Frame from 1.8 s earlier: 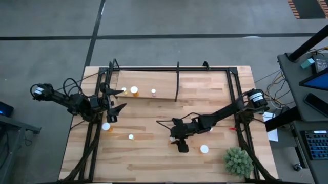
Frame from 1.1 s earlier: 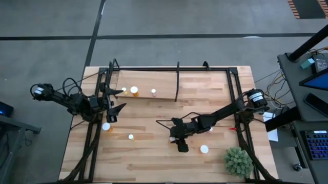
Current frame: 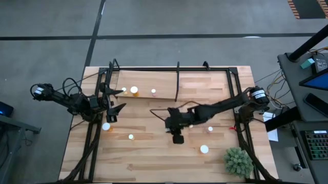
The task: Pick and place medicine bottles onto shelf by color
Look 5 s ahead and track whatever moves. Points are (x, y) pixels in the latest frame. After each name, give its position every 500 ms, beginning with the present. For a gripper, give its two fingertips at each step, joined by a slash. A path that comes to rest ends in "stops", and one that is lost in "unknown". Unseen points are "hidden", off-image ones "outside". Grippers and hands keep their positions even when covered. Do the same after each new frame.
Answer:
small orange medicine bottle: (168, 131) (158, 90) (152, 81) (146, 71) (143, 71) hidden hidden hidden hidden (146, 83) (146, 83)
robot's left gripper: (123, 91)/(126, 103) (123, 91)/(126, 102) (122, 90)/(125, 102) (122, 90)/(125, 102) (122, 90)/(125, 102) (122, 90)/(125, 102) (122, 90)/(125, 102) (122, 90)/(125, 102) (123, 91)/(126, 102) (125, 89)/(129, 100) (142, 85)/(147, 95)
robot's right gripper: (165, 132)/(165, 128) (155, 90)/(156, 86) (147, 75)/(147, 71) (141, 68)/(142, 65) (141, 72)/(142, 70) (142, 80)/(143, 78) (143, 82)/(145, 79) (143, 82)/(145, 79) (144, 82)/(146, 78) (159, 80)/(159, 75) (178, 93)/(178, 87)

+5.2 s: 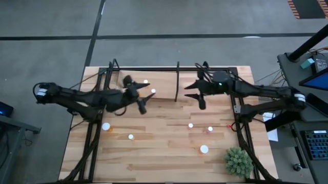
robot's left gripper: (150, 83)/(154, 92) (148, 80)/(150, 87) (146, 76)/(146, 84) (146, 77)/(146, 84) (146, 79)/(147, 84) (143, 78)/(144, 81) (128, 75)/(130, 77) (123, 78)/(126, 80) stops
robot's right gripper: (184, 95)/(184, 89) (193, 98)/(193, 93) stops

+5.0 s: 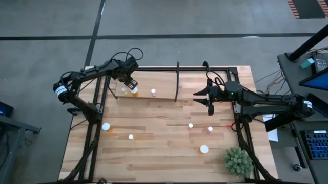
robot's left gripper: (125, 78)/(127, 81) (124, 77)/(128, 81) (134, 68)/(139, 72) (155, 89)/(157, 96) (164, 117)/(165, 126) (161, 122)/(162, 131) (148, 112)/(149, 121) (145, 111)/(146, 120) (145, 111)/(146, 120) (143, 109)/(144, 118) (135, 103)/(137, 112)
robot's right gripper: (193, 99)/(193, 95) (193, 99)/(193, 95) (192, 103)/(191, 99) (190, 119)/(189, 114) (192, 130)/(190, 126) (191, 125)/(191, 121) (191, 130)/(191, 122) (188, 130)/(189, 124) (189, 128)/(189, 125) (185, 127)/(185, 123) (164, 112)/(164, 108)

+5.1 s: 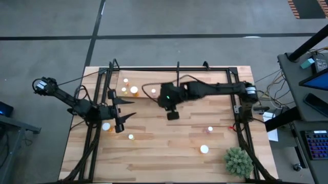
robot's left gripper: (134, 103)/(136, 112) (130, 100)/(132, 109) (129, 99)/(131, 108) (129, 99)/(131, 108) (129, 99)/(131, 109) (130, 100)/(132, 109) (136, 104)/(138, 113) (151, 113)/(151, 122) (153, 119)/(155, 127) (132, 128)/(133, 137) (131, 133)/(132, 141)
robot's right gripper: (162, 107)/(161, 103) (161, 92)/(160, 89) (161, 93)/(161, 90) (161, 93)/(161, 90) (161, 92)/(160, 88) (168, 107)/(167, 102) (176, 121)/(175, 117) (184, 122)/(182, 117) (190, 110)/(189, 106) stops

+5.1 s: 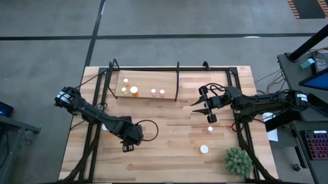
robot's left gripper: (130, 132)/(131, 140) (131, 133)/(131, 141) (131, 135)/(131, 139) (138, 126)/(138, 130) (137, 79)/(137, 83) (127, 65)/(128, 68) (128, 71)/(129, 73) (126, 70)/(128, 72) stops

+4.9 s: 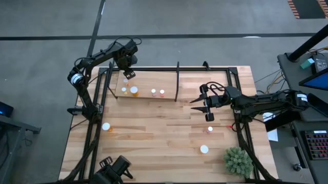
robot's left gripper: (125, 70)/(127, 74) (124, 66)/(127, 71) (138, 78)/(139, 81) (134, 117)/(135, 119) (112, 131)/(113, 133) (104, 124)/(111, 129) (103, 123)/(111, 129) (109, 126)/(117, 132) (111, 127)/(116, 131) (129, 126)/(132, 131) (140, 100)/(142, 106)

